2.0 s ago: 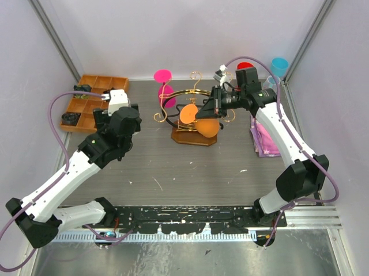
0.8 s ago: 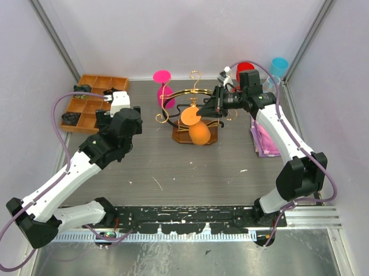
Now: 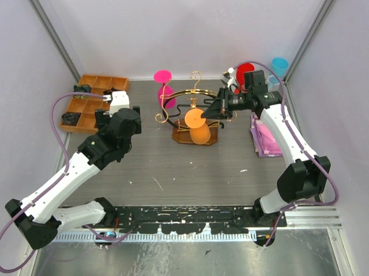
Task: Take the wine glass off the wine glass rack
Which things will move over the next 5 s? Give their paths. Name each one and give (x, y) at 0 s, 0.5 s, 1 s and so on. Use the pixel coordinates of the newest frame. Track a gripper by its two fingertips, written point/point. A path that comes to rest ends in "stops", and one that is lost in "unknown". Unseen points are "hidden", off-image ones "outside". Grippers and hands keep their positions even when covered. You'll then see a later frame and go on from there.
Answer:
orange wine glass: (198, 128) (199, 117) (184, 113) (171, 95) (195, 74) (164, 97) (137, 119) (134, 130) (139, 140) (141, 139) (142, 136)
robot's left gripper: (108, 121)/(132, 118) (108, 121)/(132, 118) (108, 120)/(132, 118) (106, 97)/(133, 94) (107, 89)/(133, 85) (62, 102)/(85, 88) (51, 112)/(71, 94) (51, 117)/(70, 98) (54, 118)/(73, 98) stops
robot's right gripper: (202, 116)/(202, 116) (203, 105)/(203, 105) (189, 99)/(189, 99) (177, 93)/(177, 93) (186, 97)/(186, 97) (158, 120)/(158, 120) (138, 145)/(138, 145) (138, 156)/(138, 156) (141, 163)/(141, 163) (141, 159)/(141, 159) (140, 154)/(140, 154)

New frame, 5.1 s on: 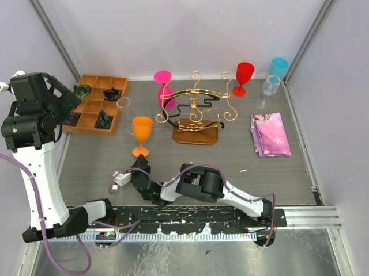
orange wine glass: (142, 135) (141, 136) (138, 137) (130, 140) stops
robot's left gripper: (56, 118)/(75, 99) (57, 118)/(76, 100) (57, 118)/(76, 100) (57, 118)/(76, 100) (57, 119)/(76, 100) (57, 119)/(77, 101) (70, 114)/(88, 97) (115, 84)/(123, 73) (152, 78)/(157, 72) (151, 77)/(156, 71) (159, 79)/(161, 77)
robot's right gripper: (140, 154)/(140, 154) (139, 154)/(139, 154) (137, 156)/(138, 155) (130, 161)/(131, 156) (129, 169)/(130, 164) (139, 181)/(140, 175) (140, 61)/(150, 56) (156, 86)/(164, 83) (210, 65)/(222, 65) (221, 76)/(233, 77) (220, 81)/(232, 82)

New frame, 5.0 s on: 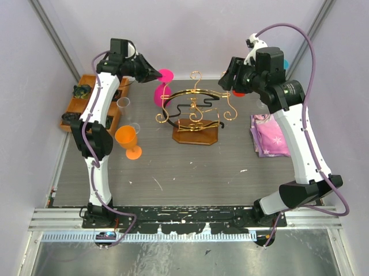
pink wine glass: (163, 89) (158, 86) (160, 84) (164, 84) (144, 75) (122, 63) (131, 71) (154, 55) (161, 51) (161, 51) (183, 50)
robot's left gripper: (160, 77)/(161, 76) (156, 76)/(156, 76) (160, 68)/(160, 68) (162, 73)/(162, 73) (139, 64)/(139, 64) (122, 59)/(122, 59) (134, 62)/(134, 62) (149, 58)/(149, 58) (149, 60)/(149, 60) (149, 62)/(149, 63) (137, 50)/(139, 66)
robot's right gripper: (220, 82)/(232, 83) (220, 86)/(232, 87) (220, 87)/(232, 88) (219, 89)/(230, 89) (218, 91)/(229, 92) (218, 93)/(230, 93) (197, 82)/(210, 88) (186, 43)/(182, 63) (169, 34)/(160, 56) (168, 34)/(161, 51) (191, 31)/(184, 47)

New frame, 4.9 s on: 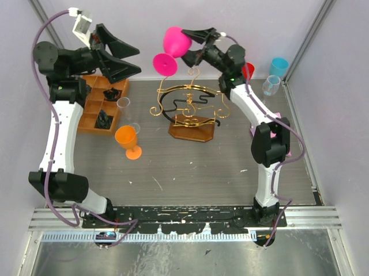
pink wine glass: (174, 49) (254, 50) (264, 77) (256, 106) (248, 105) (247, 108) (248, 112) stops
robot's left gripper: (140, 51)/(141, 67) (132, 53)/(137, 68) (132, 55)/(138, 65) (133, 59)/(139, 66) (130, 63)/(138, 67) (126, 62)/(135, 65) (125, 65)/(135, 67) (125, 66)/(135, 68) (120, 75)/(132, 72) (103, 95)/(121, 86) (97, 99)/(117, 92)
robot's right gripper: (183, 32)/(176, 48) (279, 30)/(278, 44) (285, 61)/(297, 71) (253, 93)/(268, 97) (247, 90)/(263, 93) (245, 96)/(260, 99) (244, 97)/(261, 100) (245, 98)/(264, 102) (250, 89)/(271, 94) (242, 76)/(265, 78) (235, 76)/(258, 77)

